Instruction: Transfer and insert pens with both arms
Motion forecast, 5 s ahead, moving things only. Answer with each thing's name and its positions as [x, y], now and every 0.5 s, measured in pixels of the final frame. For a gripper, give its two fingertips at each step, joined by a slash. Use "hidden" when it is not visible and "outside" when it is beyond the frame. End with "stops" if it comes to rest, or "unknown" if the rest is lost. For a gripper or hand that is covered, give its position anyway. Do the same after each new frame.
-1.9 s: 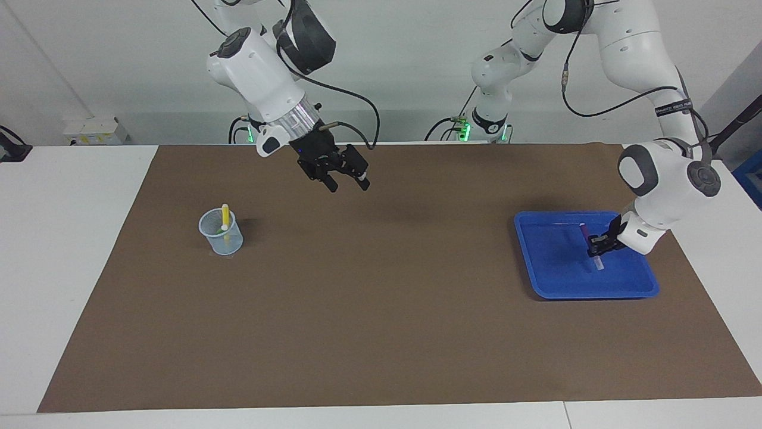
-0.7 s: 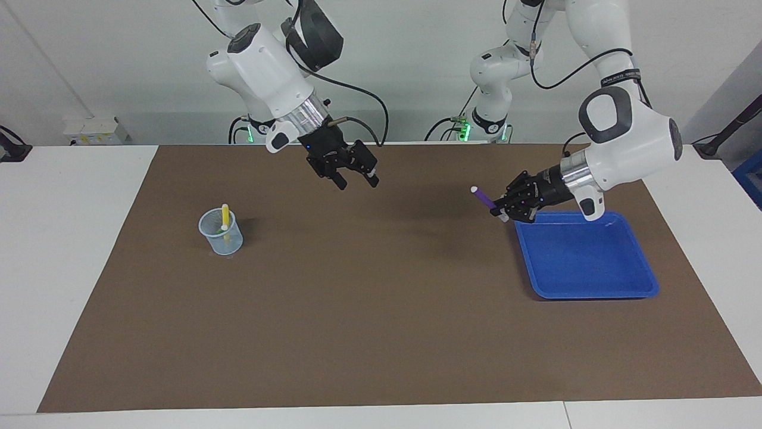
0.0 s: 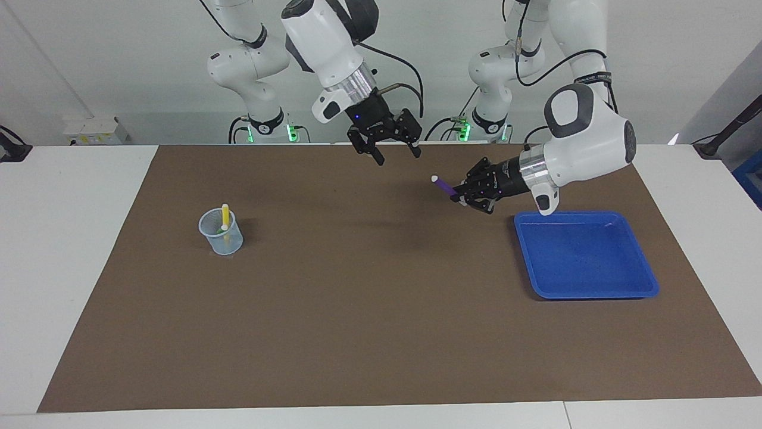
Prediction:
purple pen: [449, 191] [433, 181] [426, 178] [424, 177] [424, 176] [424, 176] [423, 176] [414, 179] [376, 187] [287, 197] [222, 206]
robot's left gripper: [453, 199]/[453, 193] [437, 188]/[437, 182] [428, 186]/[429, 180] [427, 184]/[428, 178] [427, 185]/[427, 178] [427, 184]/[427, 178] [426, 184]/[426, 178] [424, 184]/[424, 177] [425, 190]/[428, 159] [445, 201]/[449, 171] [516, 219]/[516, 190]
robot's right gripper: [384, 163]/[418, 155] [395, 173]/[430, 163] [397, 180]/[432, 171] [395, 178]/[431, 170] [397, 177]/[430, 171] [401, 176]/[430, 170] [412, 176]/[423, 174] [414, 175]/[420, 174] [374, 191]/[381, 190] [269, 201]/[277, 200] [212, 209]/[219, 207]

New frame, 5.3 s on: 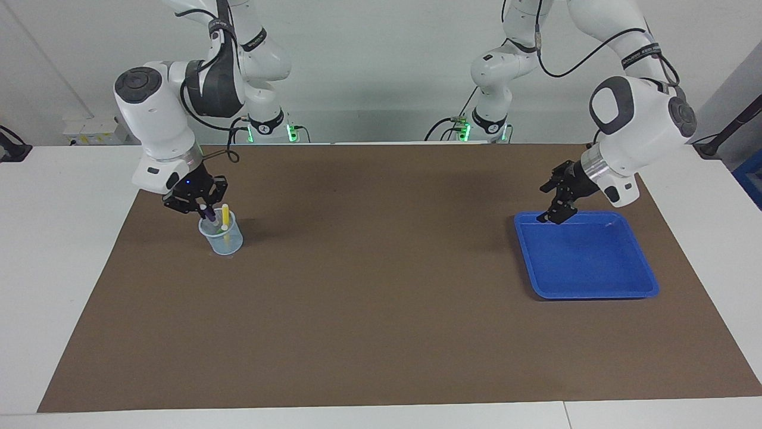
purple pen: [211, 216] [212, 222] [218, 232] stops
robot's left gripper: [543, 220]/[546, 193] [587, 212]/[601, 190] [620, 171]/[648, 158] [608, 148]/[646, 142] [586, 148]/[626, 144] [577, 158]/[615, 155] stops
robot's right gripper: [204, 218]/[212, 215] [203, 220]/[215, 216] [186, 209]/[225, 198] [198, 179]/[241, 168] [190, 165]/[234, 156] [193, 170]/[237, 161] [194, 177]/[237, 169] [187, 177]/[231, 171] [158, 173]/[202, 172] stops

